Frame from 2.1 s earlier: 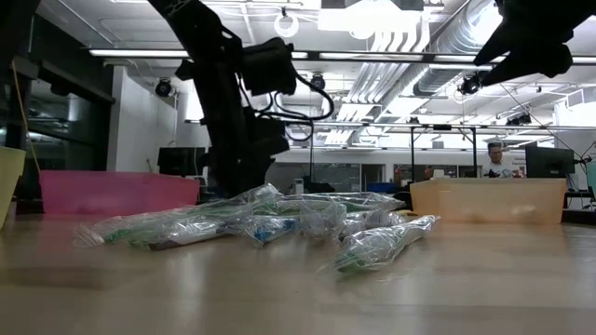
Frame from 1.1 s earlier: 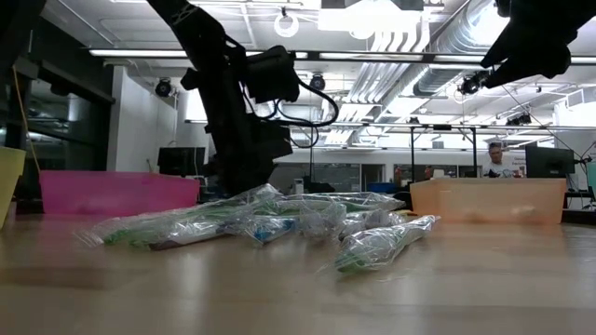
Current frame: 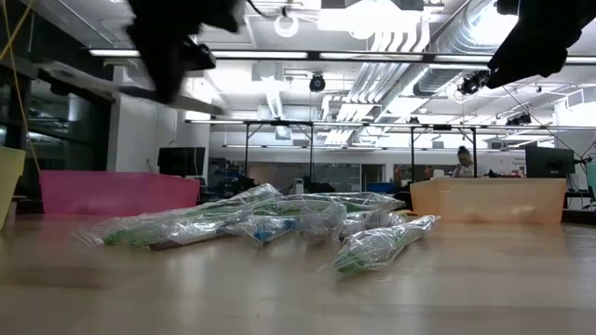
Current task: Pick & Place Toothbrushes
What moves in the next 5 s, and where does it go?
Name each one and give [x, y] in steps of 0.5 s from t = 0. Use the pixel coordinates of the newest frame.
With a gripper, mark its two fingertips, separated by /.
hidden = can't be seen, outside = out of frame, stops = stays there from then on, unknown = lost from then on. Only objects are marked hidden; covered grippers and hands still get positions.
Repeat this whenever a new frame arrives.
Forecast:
wrapped green toothbrush: [183, 216] [183, 216] [183, 216] [183, 216] [183, 216] [183, 216] [180, 217] [173, 218] [172, 217] [168, 214] [164, 211]
robot's left gripper: [166, 103]/[164, 102] outside outside outside [116, 126]/[81, 121] [258, 142]/[264, 136] [274, 178]/[280, 176] [269, 184]/[275, 184] [251, 181]/[259, 181] [253, 195]/[262, 195] [258, 196]/[262, 196]

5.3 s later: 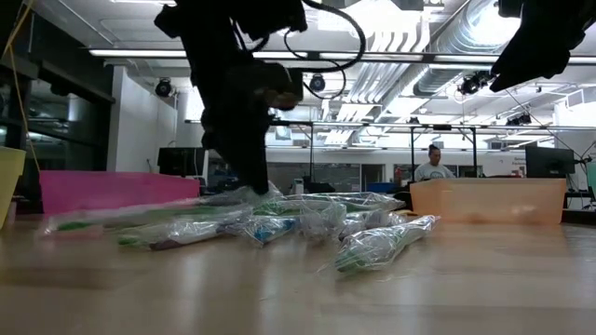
wrapped green toothbrush: [161, 209] [279, 119] [353, 73] [360, 58] [355, 54] [356, 53] [402, 83] [454, 121] [481, 162] [484, 213] [484, 214]
robot's left gripper: [264, 188]/[264, 188] [357, 62]/[357, 62] [382, 23]/[382, 23] [371, 6]/[371, 6] outside outside [345, 24]/[343, 18] [322, 54]/[319, 49] [318, 61]/[316, 58] [311, 75]/[307, 71] [291, 107]/[287, 102]
robot's right gripper: [494, 73]/[493, 89] [487, 62]/[486, 81] [438, 12]/[438, 34] [379, 4]/[388, 25] [352, 28]/[363, 45] [353, 35]/[354, 36] [381, 54]/[383, 55] [450, 113]/[452, 114] [472, 145]/[476, 145] [464, 146]/[482, 149] [446, 114]/[466, 124]

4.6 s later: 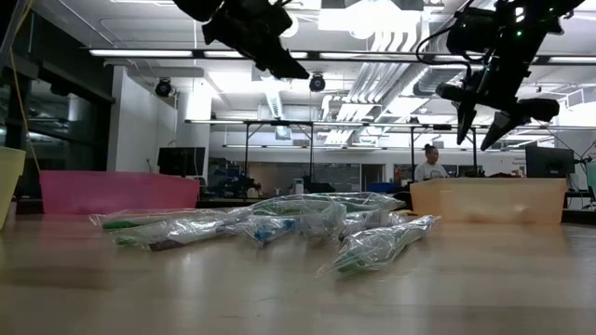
wrapped green toothbrush: [175, 219] [175, 219] [175, 219] [175, 219] [175, 219] [175, 219] [175, 219] [175, 219] [175, 219] [180, 214] [212, 183]
robot's left gripper: [308, 79]/[304, 74] [289, 115]/[284, 110] [256, 161]/[252, 158] [222, 171]/[215, 170] [199, 173]/[195, 173] [173, 198]/[174, 197] [165, 210]/[167, 210] [170, 210]/[171, 210] [167, 226]/[168, 229] [165, 227]/[165, 228] [190, 194]/[190, 194]
robot's right gripper: [461, 144]/[482, 148] [443, 106]/[461, 117] [439, 69]/[451, 87] [471, 29]/[475, 56] [487, 15]/[487, 45] [488, 16]/[488, 46] [486, 17]/[486, 46] [485, 19]/[485, 48] [483, 26]/[484, 53] stops

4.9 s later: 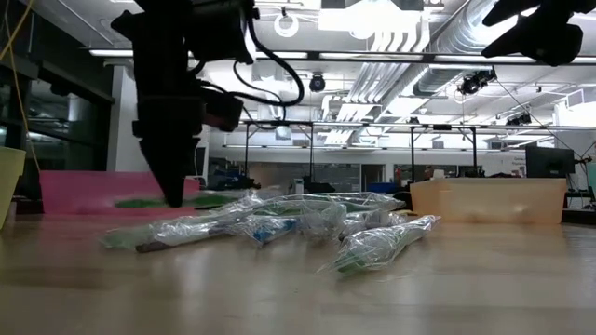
wrapped green toothbrush: [191, 201] [296, 113] [312, 80] [327, 48] [331, 42] [329, 43] [368, 68] [416, 99] [457, 154] [484, 211] [484, 211]
robot's left gripper: [178, 205]/[178, 205] [289, 123]/[289, 122] [335, 65]/[335, 64] [335, 49]/[335, 48] [333, 48]/[333, 48] [327, 61]/[327, 60] [336, 66]/[336, 63] [311, 105]/[310, 96] [305, 111]/[305, 102] [291, 134]/[290, 125] [251, 165]/[238, 154]
robot's right gripper: [485, 27]/[485, 54] [485, 26]/[484, 53] [438, 16]/[441, 40] [377, 6]/[382, 30] [334, 6]/[338, 29] [331, 12]/[333, 22] [335, 21]/[335, 22] [396, 75]/[396, 75] [458, 133]/[458, 133] [462, 141]/[479, 145] [448, 136]/[467, 143]

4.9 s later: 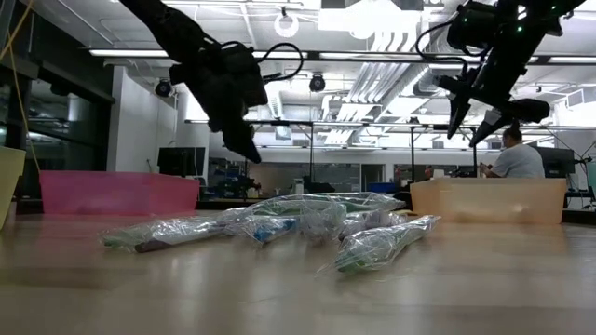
wrapped green and white toothbrush: [177, 229] [177, 229] [177, 229] [177, 229] [177, 229] [170, 227] [171, 216] [240, 155] [334, 51] [330, 47] [327, 49]
wrapped maroon and white toothbrush: [207, 231] [207, 231] [207, 231] [207, 231] [207, 231] [207, 231] [210, 227] [220, 213] [214, 214] stops
robot's left gripper: [258, 163]/[252, 152] [232, 176]/[221, 166] [210, 174]/[221, 168] [215, 207]/[230, 205] [212, 208]/[227, 206] [205, 228]/[218, 232] [202, 232]/[203, 233] [302, 137]/[302, 137] [357, 13]/[357, 13] [347, 5]/[347, 5] [346, 7]/[346, 7]
robot's right gripper: [450, 139]/[470, 145] [446, 116]/[460, 126] [454, 94]/[466, 108] [470, 73]/[480, 91] [477, 67]/[486, 87] [475, 77]/[485, 95] [475, 77]/[485, 96] [443, 45]/[448, 66] [374, 21]/[381, 36] [343, 23]/[351, 37] [321, 31]/[326, 44]

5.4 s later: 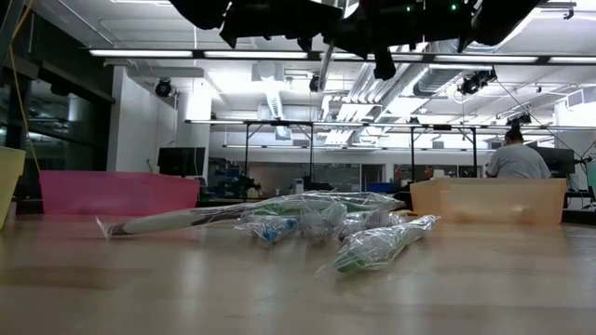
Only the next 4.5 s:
wrapped green and white toothbrush: [329, 50] [361, 71] [438, 118] [478, 171] [486, 208] stops
wrapped maroon and white toothbrush: [214, 214] [214, 214] [214, 214] [214, 214] [214, 214] [214, 214] [214, 214] [214, 214] [220, 198] [226, 174]
robot's left gripper: [344, 15]/[343, 11] [316, 48]/[312, 40] [291, 88]/[288, 83] [269, 124]/[262, 119] [260, 136]/[247, 127] [244, 132]/[234, 124] [226, 177]/[207, 175] [206, 227]/[192, 234] [193, 232]/[192, 233] [181, 139]/[180, 137]
robot's right gripper: [323, 37]/[324, 39] [348, 64]/[350, 66] [429, 123]/[432, 124] [462, 144]/[476, 147] [454, 135]/[475, 142] [457, 98]/[472, 112] [464, 84]/[476, 101] [473, 70]/[484, 91] [486, 62]/[493, 85] [504, 62]/[505, 88]

